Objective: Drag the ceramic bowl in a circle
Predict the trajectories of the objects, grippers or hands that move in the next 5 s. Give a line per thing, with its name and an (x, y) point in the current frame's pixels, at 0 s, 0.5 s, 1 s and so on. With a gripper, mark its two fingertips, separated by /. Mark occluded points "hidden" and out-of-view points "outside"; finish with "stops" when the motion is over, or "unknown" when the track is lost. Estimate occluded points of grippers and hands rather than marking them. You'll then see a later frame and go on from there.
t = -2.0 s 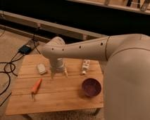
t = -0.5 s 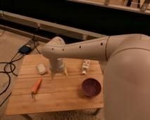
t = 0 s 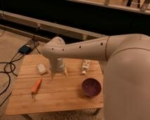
purple ceramic bowl: (91, 88) (91, 88) (91, 88) (91, 88) (91, 88) (91, 88) (91, 88) (91, 88) (91, 86) (88, 83) (86, 80)
robot's right gripper: (53, 80)/(68, 78) (53, 80)/(68, 78) (53, 80)/(68, 78) (53, 80)/(68, 78) (61, 79)/(75, 78) (68, 81)/(82, 80) (71, 82)/(84, 82) (74, 83)/(87, 84) (77, 84)/(87, 86) (82, 83)/(83, 83) (78, 80)/(79, 80)

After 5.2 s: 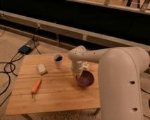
purple ceramic bowl: (85, 79) (75, 77) (71, 80) (69, 85) (74, 83) (79, 81) (82, 78) (72, 75) (66, 79) (68, 85) (75, 86)
robot's right gripper: (75, 79)/(76, 79) (65, 78)/(66, 78) (58, 82)/(59, 82) (60, 87)/(61, 87) (67, 89)/(68, 88) (75, 83)/(76, 84) (73, 78)/(74, 78) (63, 76)/(63, 76) (56, 81)/(57, 81) (59, 86)/(60, 86) (67, 86)/(68, 86)

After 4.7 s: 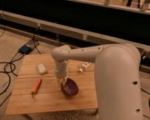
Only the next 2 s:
purple ceramic bowl: (70, 87) (78, 85) (82, 83) (81, 84) (80, 85)
robot's right gripper: (62, 87)/(63, 87) (70, 85)/(71, 85) (73, 84)/(74, 84) (70, 86)/(79, 82) (67, 87)/(81, 81)

